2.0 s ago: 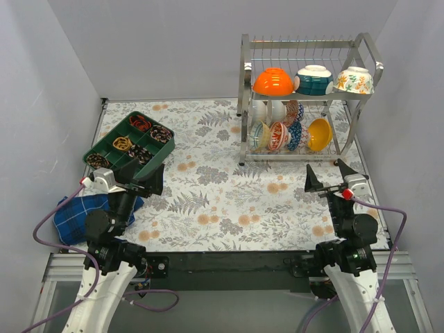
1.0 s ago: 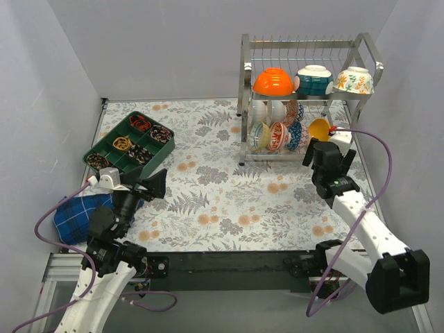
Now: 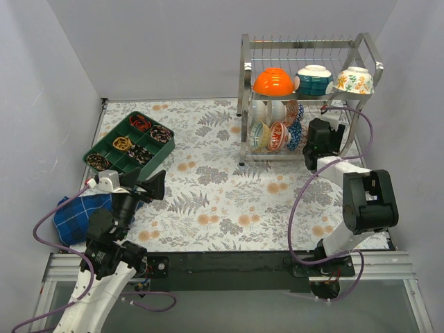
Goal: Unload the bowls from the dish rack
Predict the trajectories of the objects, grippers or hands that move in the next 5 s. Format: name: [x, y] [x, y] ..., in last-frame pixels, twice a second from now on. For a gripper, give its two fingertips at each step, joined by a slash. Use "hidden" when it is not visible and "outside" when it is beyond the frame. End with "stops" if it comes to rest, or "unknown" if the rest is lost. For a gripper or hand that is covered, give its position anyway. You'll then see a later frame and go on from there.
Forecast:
yellow bowl: hidden hidden [324, 131] [321, 134] [329, 141] [319, 158] [292, 161] [262, 164] [235, 149] [212, 140] [204, 149]
robot's left gripper: [140, 167]/[164, 169] [141, 167]/[165, 169] [141, 167]/[165, 170] [141, 167]/[165, 170] [141, 168]/[165, 170] [154, 168]/[177, 174] [180, 175]/[198, 181] [186, 176]/[202, 180] [167, 169]/[186, 174] [150, 168]/[171, 169] [156, 169]/[178, 168]
robot's right gripper: [325, 134]/[340, 138] [332, 134]/[335, 135] [328, 128]/[329, 127] [327, 130]/[327, 129] [335, 134]/[336, 134] [325, 151]/[326, 151] [297, 156]/[297, 156] [264, 157]/[265, 157] [240, 140]/[241, 139] [215, 127]/[216, 127] [208, 144]/[209, 143]

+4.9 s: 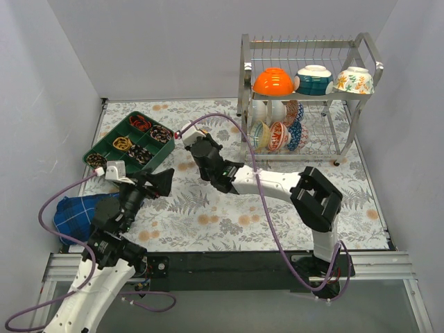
yellow bowl: [203, 142] [206, 166] [206, 186] [205, 190] [209, 180] [210, 156] [207, 143] stops
robot's left gripper: [151, 167]/[172, 168] [167, 177]/[189, 175] [181, 182]/[197, 180] [192, 186]/[196, 186] [195, 179]/[196, 179] [198, 155]/[199, 155] [198, 149]/[200, 148] [190, 150]/[208, 142] [171, 140]/[193, 137] [160, 153]/[185, 152] [158, 153]/[183, 152]
robot's right gripper: [207, 134]/[208, 134] [217, 158]/[218, 158] [215, 180]/[216, 180] [213, 185]/[214, 184] [215, 185]/[226, 181] [241, 189]/[262, 182] [253, 191]/[274, 186] [253, 192]/[276, 185] [273, 172]/[296, 171] [295, 149]/[316, 153] [297, 143]/[317, 146]

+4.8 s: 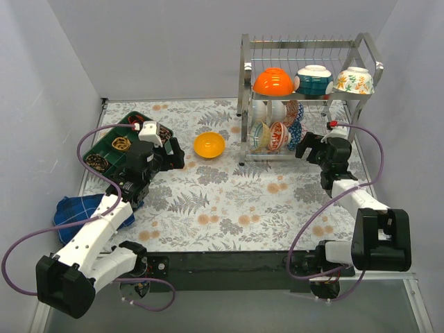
blue patterned bowl: [298, 136] [298, 136] [298, 136] [298, 136] [298, 136] [304, 131] [295, 145] [273, 166] [249, 195] [244, 194] [242, 198]
robot's left gripper: [158, 153]/[183, 152] [159, 153]/[184, 153] [161, 154]/[186, 154] [163, 155]/[187, 155] [163, 155]/[188, 155] [164, 155]/[188, 155] [169, 156]/[192, 157] [184, 161]/[205, 162] [215, 187]/[233, 186] [227, 196]/[239, 194] [233, 196]/[234, 196]
robot's right gripper: [298, 145]/[318, 149] [294, 141]/[313, 143] [294, 136]/[313, 138] [292, 137]/[308, 138] [295, 137]/[308, 137] [302, 132]/[318, 132] [306, 139]/[322, 141] [283, 162]/[294, 165] [253, 195]/[260, 195] [249, 194]/[254, 194] [248, 197]/[252, 198]

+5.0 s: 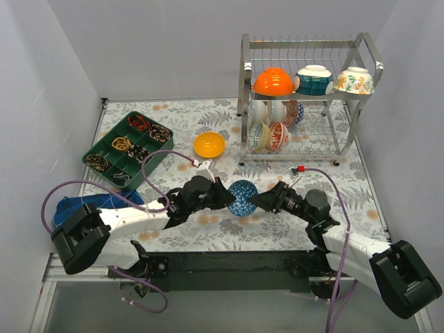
blue patterned bowl: [242, 198] [220, 186] [196, 176] [189, 173] stops
red and white patterned bowl: [279, 137] [279, 137] [279, 137] [279, 137] [279, 137] [279, 137] [279, 137] [279, 137] [280, 137] [285, 136] [288, 142]
robot's left gripper: [233, 196]/[234, 196] [194, 187]/[195, 187] [177, 176]/[178, 175] [174, 180]/[184, 176] [159, 164]/[181, 158] [155, 166]/[178, 163] [155, 165]/[179, 163] stops
robot's right gripper: [248, 197]/[252, 198] [251, 195]/[262, 193] [257, 195]/[272, 192] [259, 191]/[276, 188] [264, 174]/[284, 172] [284, 150]/[303, 153] [278, 136]/[295, 139] [275, 137]/[290, 139] [275, 137]/[287, 137] [280, 137]/[293, 136] [288, 136]/[303, 137]

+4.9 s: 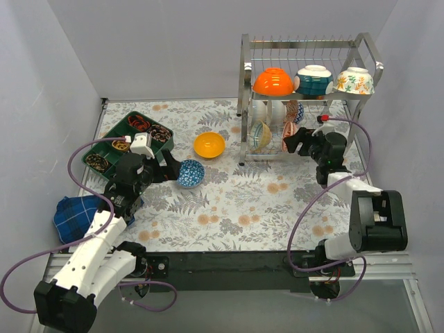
red and white patterned bowl: [291, 137] [276, 156] [260, 174] [249, 186] [245, 191] [237, 187] [195, 170] [190, 172] stops
robot's left gripper: [157, 164]/[180, 163] [167, 168]/[189, 169] [192, 178]/[210, 179] [215, 188]/[230, 184] [235, 192]/[237, 191] [226, 187]/[228, 187] [180, 172]/[182, 172] [176, 176]/[178, 176] [175, 174]/[182, 172] [169, 170]/[176, 169] [173, 169]/[175, 168]
robot's right gripper: [286, 137]/[301, 138] [284, 148]/[298, 149] [261, 176]/[269, 175] [253, 185]/[257, 183] [252, 192]/[254, 190] [251, 193]/[256, 191] [254, 190]/[265, 186] [255, 192]/[268, 188] [256, 192]/[269, 188] [255, 188]/[269, 183] [255, 187]/[269, 182]

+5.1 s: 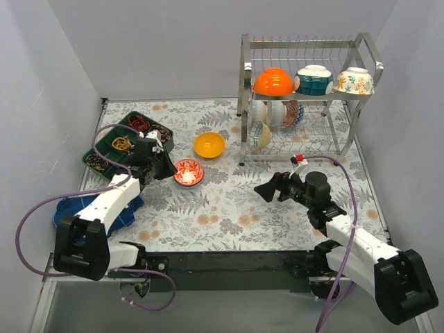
pale yellow and teal bowl: [260, 136] [260, 136] [260, 136] [261, 136] [264, 135] [270, 133] [277, 144] [262, 168] [247, 186] [245, 190] [243, 192]
robot's left gripper: [174, 170]/[176, 170] [175, 173]/[178, 172] [164, 167]/[182, 162] [158, 164]/[180, 158] [158, 164]/[180, 158] [158, 164]/[180, 158] [161, 165]/[183, 160] [170, 167]/[191, 164] [206, 180]/[226, 179] [224, 185]/[239, 184] [234, 188]/[236, 189]
robot's right gripper: [255, 187]/[269, 183] [254, 182]/[269, 177] [259, 150]/[278, 149] [257, 136]/[274, 137] [255, 138]/[267, 139] [260, 135]/[274, 134] [271, 139]/[286, 139] [263, 164]/[274, 163] [252, 188]/[256, 184] [250, 193]/[252, 189] [248, 196]/[251, 194]

